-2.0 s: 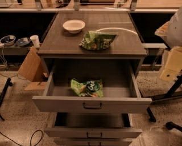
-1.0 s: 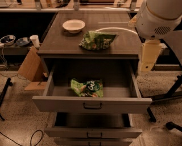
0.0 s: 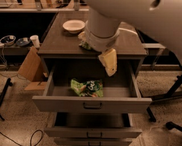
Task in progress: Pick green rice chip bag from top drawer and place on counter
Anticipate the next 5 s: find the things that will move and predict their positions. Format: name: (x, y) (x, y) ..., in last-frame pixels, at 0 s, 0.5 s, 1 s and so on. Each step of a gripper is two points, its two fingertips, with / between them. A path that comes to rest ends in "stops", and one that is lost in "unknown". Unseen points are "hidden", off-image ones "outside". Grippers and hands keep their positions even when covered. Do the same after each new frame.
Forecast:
green Dang rice chip bag: (88, 89) (88, 89) (88, 89) (88, 89) (88, 89) (88, 89) (88, 89) (90, 89) (93, 89) (95, 88) (96, 86)
robot gripper with yellow fingers: (79, 37)/(110, 75) (66, 49)/(102, 79) (62, 54)/(99, 80) (58, 56)/(96, 78) (52, 63)/(90, 77) (50, 73)/(86, 80) (53, 80)/(86, 84) (59, 83)/(90, 86) (67, 85)/(93, 87) (74, 85)/(94, 87) (79, 83)/(95, 85)

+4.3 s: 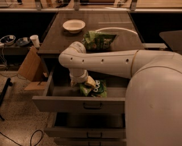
green Dang rice chip bag: (94, 89) (96, 87) (97, 85) (100, 81) (105, 76) (113, 68) (122, 59) (134, 48) (137, 45) (140, 40) (139, 35)
robot gripper with yellow fingers: (72, 86)/(94, 87) (77, 84)/(95, 86) (82, 81)/(96, 84) (87, 77)/(98, 81) (92, 71)/(103, 75) (102, 62)/(112, 67) (112, 50)/(121, 56) (124, 39)/(132, 46) (128, 35)/(136, 42) (131, 30)/(138, 38) (131, 26)/(138, 33)

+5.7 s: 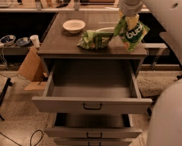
green Dang rice chip bag: (131, 33) (133, 31) (139, 30) (142, 30) (143, 30) (142, 28) (140, 26) (134, 26) (127, 28) (123, 28) (124, 28)
robot gripper with yellow fingers: (124, 23)/(130, 30) (126, 22)/(132, 29) (131, 21)/(137, 28) (135, 20)/(141, 27) (136, 21)/(142, 28) (136, 18)/(141, 26) (134, 17)/(139, 24) (129, 16)/(134, 23) (122, 18)/(127, 25) (118, 18)/(123, 25) (119, 18)/(124, 25)

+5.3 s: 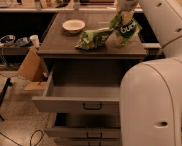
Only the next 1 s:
green Dang rice chip bag: (125, 28) (128, 27) (130, 28)
robot gripper with yellow fingers: (120, 18)/(125, 25) (122, 17)/(127, 24) (124, 18)/(129, 25)

